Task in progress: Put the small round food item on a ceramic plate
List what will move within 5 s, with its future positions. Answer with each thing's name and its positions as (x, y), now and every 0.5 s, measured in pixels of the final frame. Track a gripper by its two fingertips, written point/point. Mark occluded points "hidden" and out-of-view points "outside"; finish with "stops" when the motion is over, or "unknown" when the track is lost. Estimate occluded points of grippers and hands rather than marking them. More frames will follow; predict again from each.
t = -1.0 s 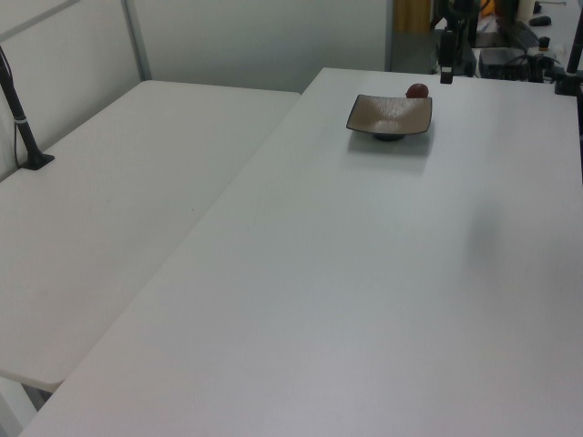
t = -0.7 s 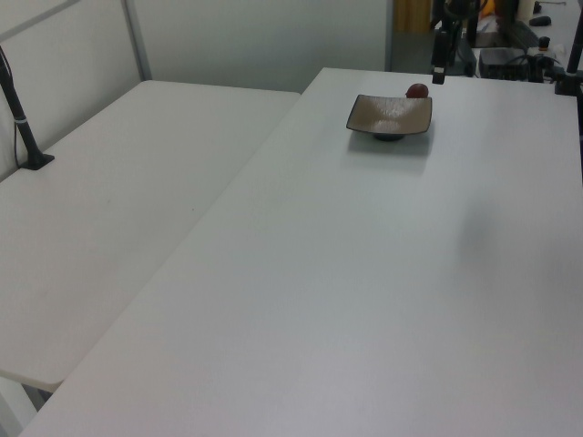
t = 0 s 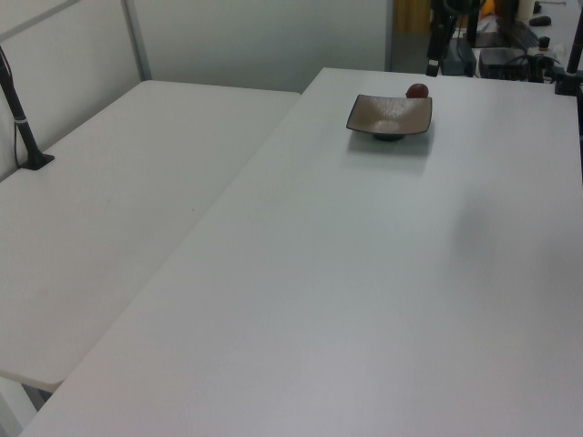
small round dark red fruit: (417, 93) (417, 93) (417, 93) (417, 93) (417, 93) (417, 93) (417, 93) (416, 93) (418, 88) (423, 72) (415, 73)
gripper: (441, 60)/(433, 78) (443, 35)/(436, 54) (438, 40)/(428, 57) (435, 54)/(422, 71) (430, 67)/(417, 85) (429, 73)/(415, 91) (427, 85)/(413, 102) (418, 94)/(414, 100) (417, 89)/(415, 92) (428, 73)/(426, 77) (417, 70)/(415, 72)

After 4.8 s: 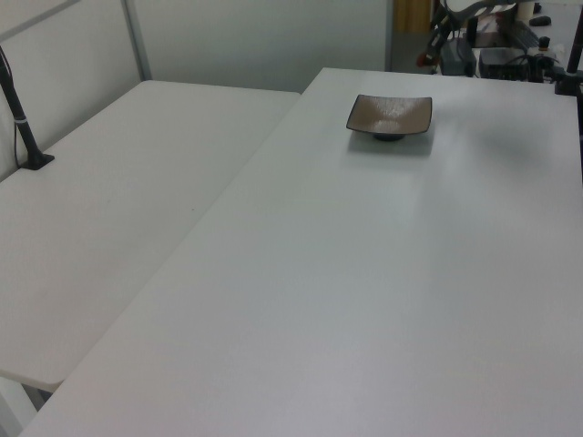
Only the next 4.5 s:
small round dark red fruit: (427, 60) (399, 89) (387, 115) (385, 120) stops
gripper: (429, 63)/(426, 66) (400, 93)/(398, 95) (388, 116)/(383, 122) (392, 111)/(379, 123) (406, 93)/(394, 104) (420, 78)/(407, 89) (445, 84)/(435, 97) (445, 97)/(435, 118) (444, 95)/(431, 113) (445, 96)/(431, 114)

